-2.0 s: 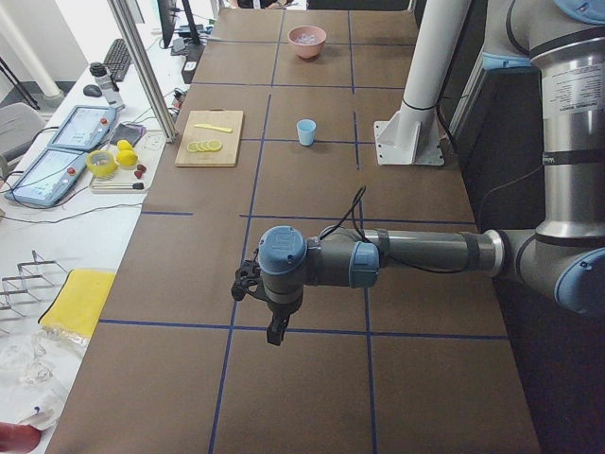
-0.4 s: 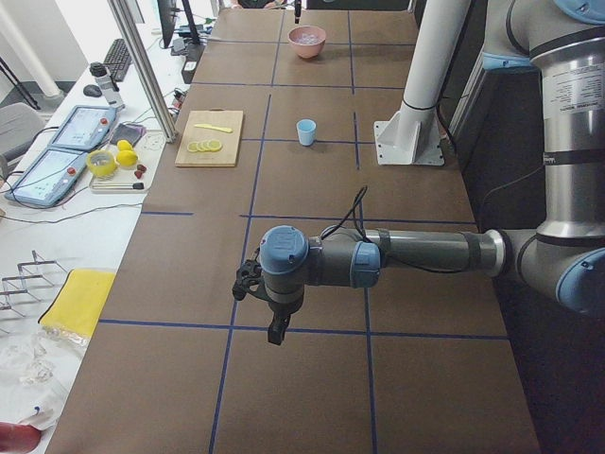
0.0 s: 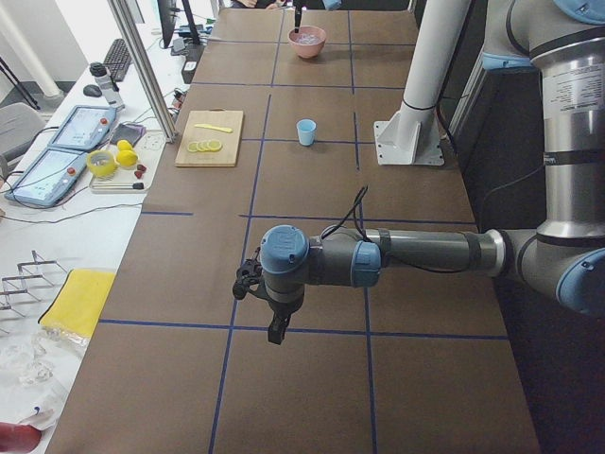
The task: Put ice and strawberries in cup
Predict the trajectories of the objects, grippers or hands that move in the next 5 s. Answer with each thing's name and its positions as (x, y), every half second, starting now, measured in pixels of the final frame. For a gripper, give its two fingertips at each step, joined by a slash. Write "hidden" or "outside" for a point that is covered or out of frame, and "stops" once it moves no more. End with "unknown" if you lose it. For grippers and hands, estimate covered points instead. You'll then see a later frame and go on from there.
clear ice cube: (304, 39) (304, 39) (304, 39) (304, 39) (303, 38) (301, 36) (298, 33) (286, 26) (291, 54) (296, 82) (308, 109)
robot's right gripper: (298, 37)/(299, 28) (302, 39)/(302, 32) (304, 41)/(304, 34) (305, 42)/(305, 35) (306, 43)/(306, 37) (306, 42)/(306, 39) (300, 38)/(299, 35) (288, 32)/(287, 29) (284, 51)/(283, 48) (298, 88)/(297, 85) (310, 114)/(310, 110)

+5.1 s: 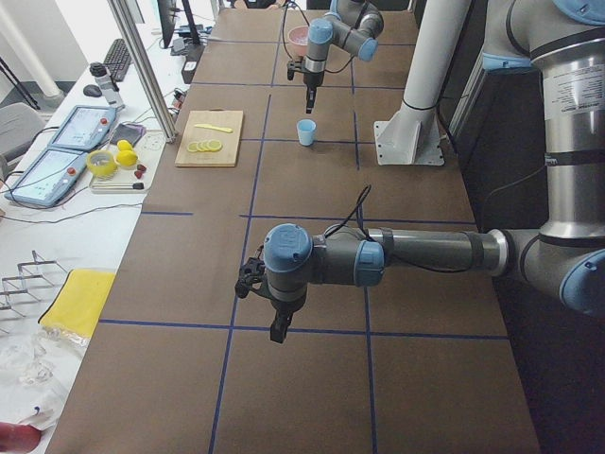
robot's right gripper: (310, 115)/(310, 111) (308, 120)/(309, 115) (308, 120)/(308, 115) (308, 122)/(308, 113) (302, 116)/(303, 103) (286, 88)/(285, 76) (283, 52)/(278, 43) (295, 32)/(286, 25) (303, 32)/(292, 25) (309, 38)/(298, 32) (314, 43)/(303, 37)

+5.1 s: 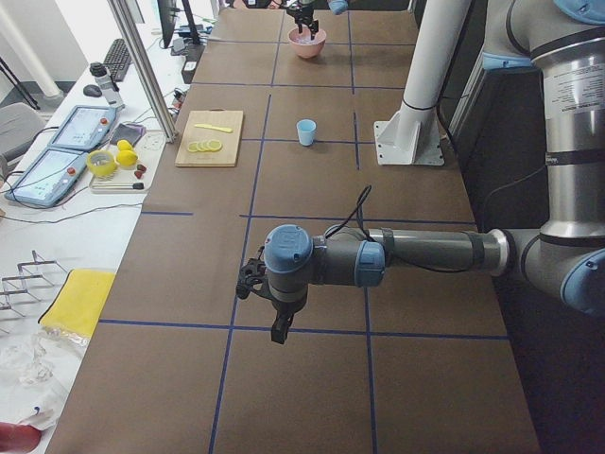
clear ice cube: (309, 40) (309, 40) (309, 40) (305, 37) (299, 32) (295, 35) (297, 61) (298, 86) (300, 109) (305, 118) (308, 123)
robot's right gripper: (314, 43)/(303, 38) (316, 45)/(306, 40) (314, 46)/(308, 43) (312, 45)/(309, 44) (308, 38)/(305, 37) (294, 36)/(293, 34) (286, 52)/(285, 50) (292, 85)/(291, 82) (303, 114)/(303, 111) (309, 125)/(309, 121) (310, 128)/(310, 118)

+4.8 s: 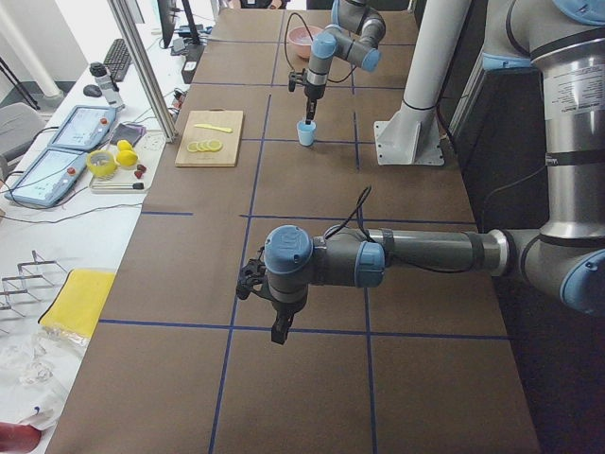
robot's right gripper: (309, 126)/(310, 122) (309, 128)/(310, 114) (302, 121)/(304, 108) (295, 105)/(295, 93) (293, 69)/(290, 58) (299, 35)/(294, 26) (309, 31)/(304, 23) (307, 38)/(305, 31) (312, 41)/(311, 34) (314, 43)/(313, 36) (314, 42)/(313, 40)

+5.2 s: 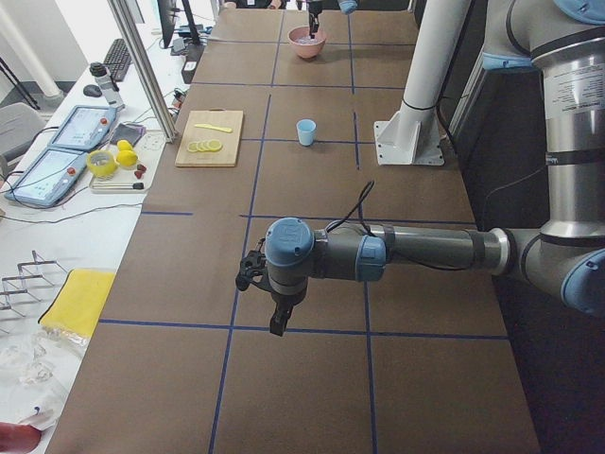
clear ice cube: (312, 38) (306, 31) (301, 34) (300, 58) (298, 82) (298, 102) (299, 118) hidden hidden hidden hidden
robot's left gripper: (281, 328)/(295, 295) (282, 328)/(295, 295) (282, 328)/(295, 295) (281, 328)/(295, 295) (281, 328)/(294, 295) (281, 328)/(295, 295) (281, 328)/(294, 295) (281, 328)/(294, 295) (281, 328)/(294, 295) (277, 326)/(291, 293) (261, 318)/(280, 287)
robot's right gripper: (314, 42)/(313, 40) (312, 37)/(311, 34) (298, 31)/(297, 28) (291, 48)/(290, 44) (298, 84)/(298, 80) (301, 108)/(302, 103) (301, 123)/(302, 118) (303, 126)/(305, 117) (301, 123)/(303, 109) (284, 100)/(286, 87) (277, 60)/(275, 50)

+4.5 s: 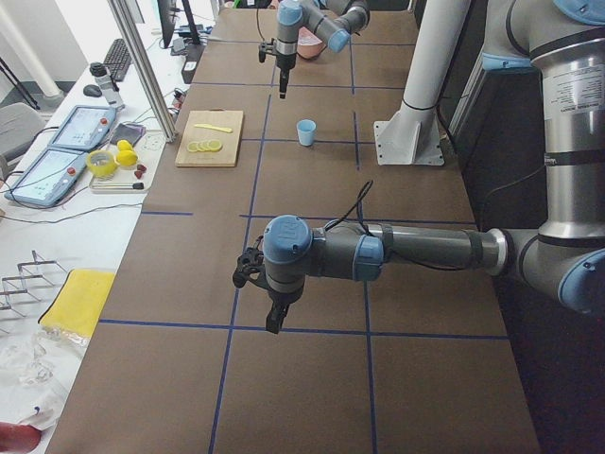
red strawberry: hidden hidden hidden hidden hidden (315, 253) (315, 253) (315, 253) (315, 253) (315, 251) (316, 239)
robot's left gripper: (277, 326)/(291, 293) (262, 318)/(280, 288) (257, 307)/(272, 276) (258, 286)/(273, 257) (271, 269)/(282, 242) (289, 259)/(295, 234) (303, 255)/(308, 233) (307, 263)/(311, 240) (311, 266)/(315, 244) (313, 261)/(314, 253) (314, 245)/(316, 236)
robot's right gripper: (284, 101)/(286, 88) (277, 61)/(275, 50) (284, 20)/(278, 11) (302, 5)/outside (311, 6)/outside stops

